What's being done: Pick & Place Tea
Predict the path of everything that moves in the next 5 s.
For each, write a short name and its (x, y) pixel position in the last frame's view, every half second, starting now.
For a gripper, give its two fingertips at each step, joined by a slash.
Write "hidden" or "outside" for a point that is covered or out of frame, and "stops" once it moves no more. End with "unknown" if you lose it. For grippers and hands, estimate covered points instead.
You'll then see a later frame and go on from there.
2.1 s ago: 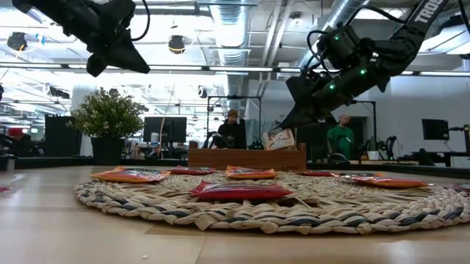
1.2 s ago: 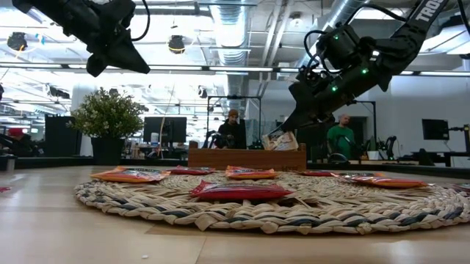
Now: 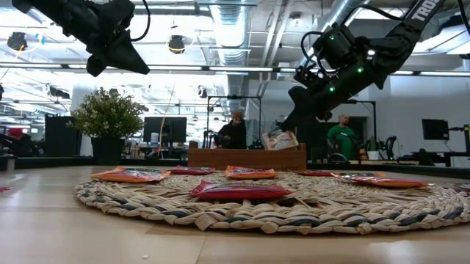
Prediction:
robot's left gripper: (149, 71)/(149, 71) (149, 71)/(149, 71) (149, 71)/(149, 71) (149, 71)/(149, 71) (149, 72)/(149, 72) (149, 72)/(149, 72) (146, 75)/(146, 75) (145, 95)/(145, 95) (147, 109)/(147, 109) stops
robot's right gripper: (281, 128)/(282, 128) (280, 127)/(283, 128) (275, 117)/(275, 117) (273, 130)/(273, 130) (278, 133)/(278, 133) (281, 128)/(281, 128) (299, 102)/(299, 102) (398, 94)/(398, 94) (450, 114)/(441, 119) outside outside

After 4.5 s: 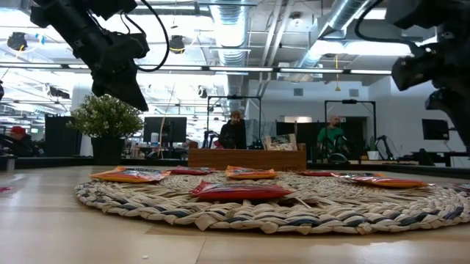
pink-red tea packet: (467, 188) (467, 188) (466, 185) (462, 177) (458, 170) (372, 114) (272, 75) (243, 59) (238, 60) (238, 64) (239, 65)
robot's left gripper: (148, 108)/(148, 108) (148, 108)/(148, 108) (148, 108)/(148, 108) (148, 108)/(148, 108) (154, 101)/(154, 101) (190, 47)/(190, 47) (199, 17)/(199, 17) (209, 28)/(210, 14) (229, 38)/(233, 25) (228, 51)/(234, 41) (229, 51)/(235, 41)
robot's right gripper: outside outside outside outside (467, 164)/(467, 164) (360, 91)/(360, 91) (276, 71)/(276, 71) (245, 56)/(245, 56) (244, 56)/(244, 56) (247, 57)/(247, 57) (248, 58)/(248, 58)

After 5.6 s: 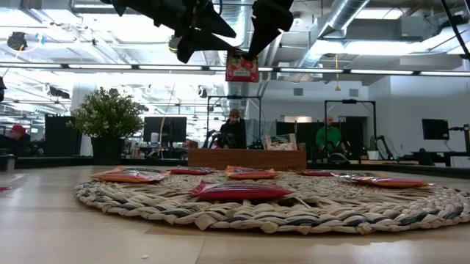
pink-red tea packet: (242, 66) (242, 65) (242, 65) (241, 65) (240, 65) (239, 65) (239, 65) (241, 63) (249, 77) (255, 106) (245, 128)
robot's left gripper: (232, 46)/(236, 36) (225, 59)/(229, 52) (229, 52)/(233, 45) (225, 56)/(230, 50) (228, 53)/(232, 46) (230, 51)/(232, 47) (231, 48)/(231, 48) (231, 48)/(231, 48) (233, 50)/(233, 50) (247, 91)/(247, 91) (240, 114)/(240, 114)
robot's right gripper: (250, 59)/(250, 59) (250, 59)/(250, 59) (250, 59)/(250, 59) (250, 59)/(250, 59) (247, 57)/(247, 57) (246, 57)/(246, 57) (246, 57)/(246, 57) (247, 55)/(247, 54) (275, 49)/(276, 46) (311, 58)/(310, 56) (335, 77)/(336, 78)

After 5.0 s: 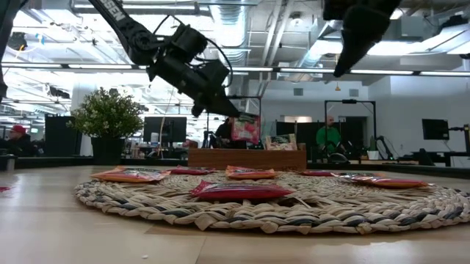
pink-red tea packet: (245, 128) (247, 139) (247, 146) stops
robot's left gripper: (240, 114)/(240, 114) (239, 126)/(239, 126) (240, 134)/(240, 134) (239, 137)/(239, 137) (242, 137)/(242, 137) (242, 138)/(242, 138) (242, 139)/(243, 139) (242, 139)/(243, 139) (242, 139)/(244, 138) (242, 120)/(248, 115) (190, 103)/(193, 95)
robot's right gripper: (335, 77)/(336, 78) (357, 75)/(358, 77) (358, 72)/(359, 75) (353, 68)/(355, 72) (352, 68)/(354, 71) (352, 68)/(354, 71) (352, 68)/(354, 71) (352, 67)/(354, 71) (352, 67)/(354, 71) (352, 67)/(354, 71) (324, 77)/(324, 81)

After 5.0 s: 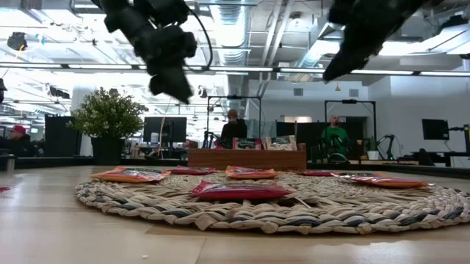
red strawberry tea packet: (316, 173) (316, 173) (316, 173) (316, 173) (316, 172) (317, 173) (319, 173) (311, 165) (280, 132) (253, 114) (245, 126)
robot's left gripper: (190, 103)/(193, 95) (162, 136)/(163, 131) (170, 113)/(172, 106) (149, 98)/(151, 89) stops
robot's right gripper: (324, 77)/(324, 81) (315, 131)/(313, 132) (321, 158)/(320, 157) (326, 160)/(324, 160) (313, 177)/(311, 175) (322, 176)/(321, 176) (321, 176)/(321, 176) (318, 162)/(318, 162) (293, 119)/(293, 119) (264, 94)/(264, 94) (262, 120)/(262, 120)

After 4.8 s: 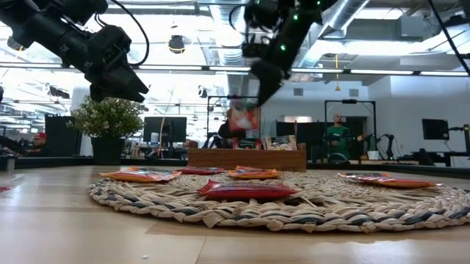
red strawberry tea packet: (243, 116) (248, 141) (248, 142) (248, 143) (247, 148) stops
robot's left gripper: (145, 98)/(148, 90) (146, 98)/(149, 90) (147, 97)/(150, 89) (147, 96)/(150, 89) (147, 97)/(150, 89) (148, 95)/(151, 87) (149, 94)/(152, 84) (182, 92)/(184, 82) (195, 125)/(197, 120) (197, 151)/(196, 150) (196, 158)/(196, 157)
robot's right gripper: (259, 106)/(259, 106) (261, 129)/(261, 129) (261, 131)/(261, 131) (262, 132)/(262, 132) (261, 133)/(261, 133) (272, 123)/(273, 119) (323, 98)/(323, 95) (351, 89)/(354, 90) (338, 88)/(340, 93) (342, 74)/(343, 80) (347, 70)/(347, 77)

